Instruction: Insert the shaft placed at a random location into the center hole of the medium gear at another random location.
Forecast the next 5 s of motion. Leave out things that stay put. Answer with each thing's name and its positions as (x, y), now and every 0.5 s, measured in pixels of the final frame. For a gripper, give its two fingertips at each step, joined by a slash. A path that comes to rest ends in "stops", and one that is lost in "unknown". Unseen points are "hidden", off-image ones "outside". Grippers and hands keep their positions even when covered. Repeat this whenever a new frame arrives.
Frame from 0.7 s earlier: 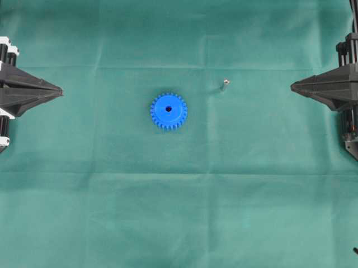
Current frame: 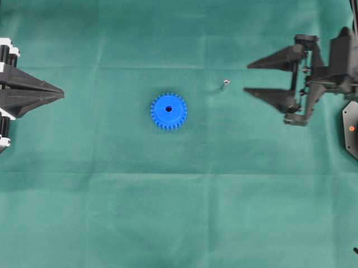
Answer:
small metal shaft: (225, 85) (225, 85) (225, 85) (225, 85) (223, 79) (221, 75) (208, 81) (175, 96) (168, 100) (168, 103) (169, 106)
right gripper: (247, 67)/(243, 89) (234, 69)/(229, 92) (223, 71)/(218, 92) (221, 75)/(218, 86) (219, 71)/(217, 77) (216, 66)/(214, 73) (203, 73)/(201, 80) (169, 88)/(168, 96) (161, 93)/(160, 101) (161, 96)/(160, 104) (163, 100)/(162, 107)

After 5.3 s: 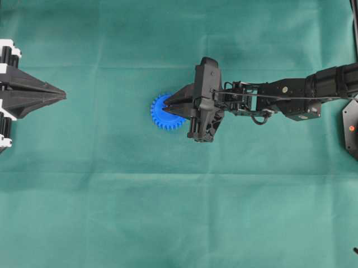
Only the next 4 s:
right gripper: (163, 102)/(162, 109) (164, 101)/(162, 110) (165, 95)/(161, 115) (163, 88)/(159, 117) (168, 82)/(163, 112) (198, 83)/(194, 114) (232, 81)/(229, 113) (246, 80)/(243, 112) (247, 80)/(244, 112)

